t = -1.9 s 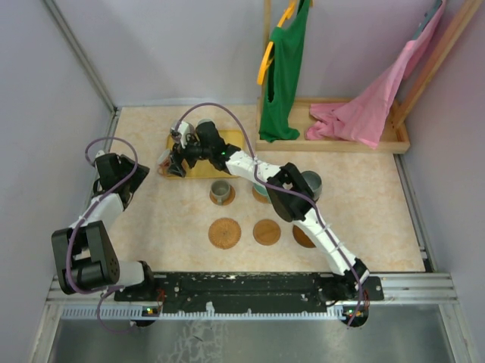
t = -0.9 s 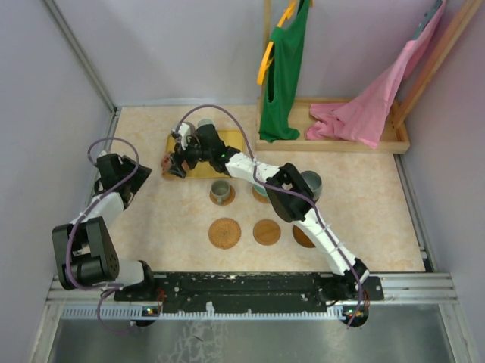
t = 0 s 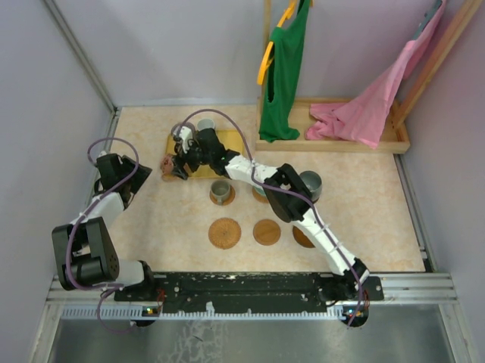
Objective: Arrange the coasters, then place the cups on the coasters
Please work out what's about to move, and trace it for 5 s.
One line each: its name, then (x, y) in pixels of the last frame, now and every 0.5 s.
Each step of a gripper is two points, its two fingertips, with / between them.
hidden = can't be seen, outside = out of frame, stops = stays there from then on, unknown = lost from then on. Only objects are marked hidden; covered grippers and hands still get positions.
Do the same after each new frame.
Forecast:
pink patterned mug: (169, 165) (170, 163) (176, 162) (184, 163) (187, 163) (186, 163) (187, 164) (187, 165) (187, 165) (187, 164) (186, 160)
robot's right gripper: (171, 175)/(180, 160) (174, 178)/(181, 167) (180, 178)/(187, 168) (189, 178)/(196, 168) (195, 178)/(203, 168) (188, 172)/(198, 159) (183, 169)/(191, 156) (185, 175)/(193, 161) (184, 174)/(191, 162) (186, 174)/(194, 163) (183, 169)/(191, 159)

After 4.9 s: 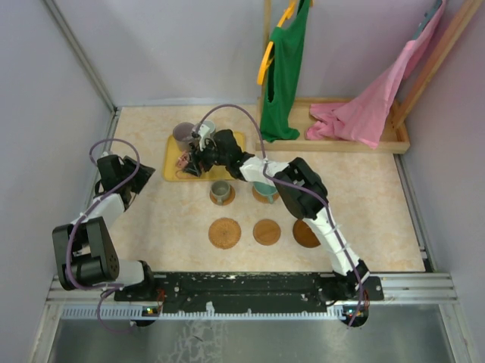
pink patterned mug: (186, 160) (186, 160) (187, 154) (189, 151) (189, 149) (189, 148) (190, 148) (192, 148) (193, 148) (195, 149) (197, 153)
robot's left gripper: (147, 179)/(153, 169) (153, 174)/(159, 164) (163, 169)/(168, 161) (173, 165)/(176, 160) (180, 162)/(182, 159) (185, 162)/(186, 160) (186, 161)/(187, 160) (189, 161)/(189, 160) (189, 160)/(190, 160) (191, 160)/(191, 160) (194, 163)/(194, 163)
robot's right gripper: (183, 170)/(192, 160) (184, 169)/(193, 159) (186, 163)/(194, 153) (188, 160)/(196, 150) (188, 159)/(196, 149) (189, 159)/(196, 149) (189, 159)/(196, 149) (190, 159)/(197, 149) (191, 160)/(199, 150) (194, 160)/(201, 151) (197, 164)/(204, 155)

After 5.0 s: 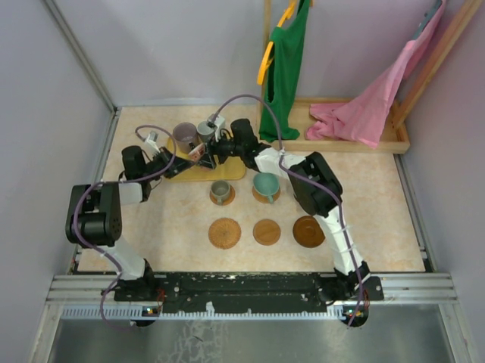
pink patterned mug: (197, 153) (199, 155) (201, 158) (203, 160) (204, 160) (205, 159) (209, 159) (207, 157) stops
robot's right gripper: (197, 164)/(204, 155) (199, 166)/(206, 158) (199, 167)/(208, 156) (204, 168)/(213, 158) (202, 153)/(211, 141) (205, 148)/(215, 135) (204, 152)/(213, 139) (202, 156)/(211, 143) stops

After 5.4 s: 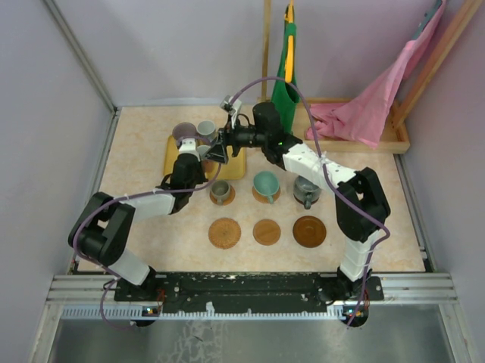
robot's left gripper: (201, 169)/(202, 168) (197, 179)/(203, 179) (196, 180)/(205, 180) (199, 178)/(202, 177) (199, 176)/(201, 176) (199, 170)/(201, 170) (201, 170)/(203, 170) (203, 172)/(205, 172) (199, 168)/(201, 168) stops
robot's right gripper: (202, 157)/(210, 144) (203, 158)/(210, 145) (203, 158)/(210, 145) (203, 158)/(211, 146) (203, 159)/(211, 147) (203, 159)/(211, 147) (203, 160)/(211, 149) (203, 160)/(211, 149) (203, 160)/(211, 149) (201, 152)/(210, 140) (207, 150)/(217, 137)

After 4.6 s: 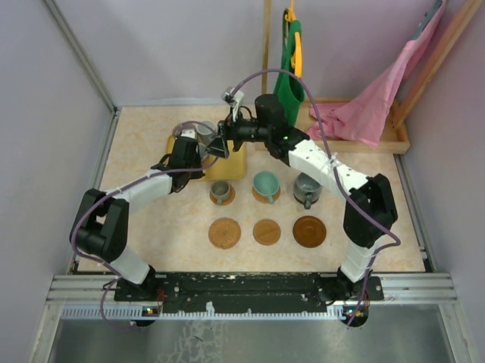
pink patterned mug: (204, 156) (199, 153) (196, 148) (194, 145) (195, 152) (203, 166) (226, 184) (249, 193) (258, 206) (267, 222) (267, 225)
green top on yellow hanger: (288, 80) (285, 83) (283, 86) stops
robot's left gripper: (198, 170)/(200, 170) (195, 168)/(197, 168) (195, 164)/(197, 164) (192, 161)/(194, 161) (189, 165)/(191, 165) (198, 184)/(201, 184) (221, 200)/(223, 201) (241, 209)/(244, 209) (251, 222)/(254, 222) (261, 235)/(264, 235) (263, 241)/(266, 241)
robot's right gripper: (202, 151)/(211, 139) (208, 150)/(218, 136) (227, 160)/(240, 146) (245, 171)/(260, 156) (252, 177)/(267, 163) (258, 174)/(275, 163) (291, 163)/(313, 161) (316, 162)/(340, 167) (319, 163)/(342, 169) (318, 167)/(341, 174) (318, 167)/(340, 173)

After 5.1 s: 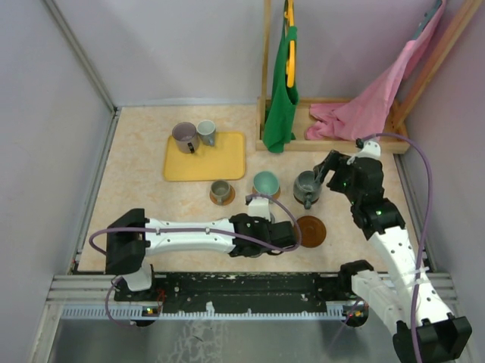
robot's left gripper: (263, 242)/(266, 242) (260, 243)/(263, 243) (262, 243)/(265, 243) (263, 243)/(266, 243) (263, 243)/(266, 243) (262, 243)/(267, 242) (260, 243)/(269, 242) (247, 236)/(258, 235) (214, 210)/(231, 207) (192, 177)/(207, 172) (186, 162)/(200, 156)

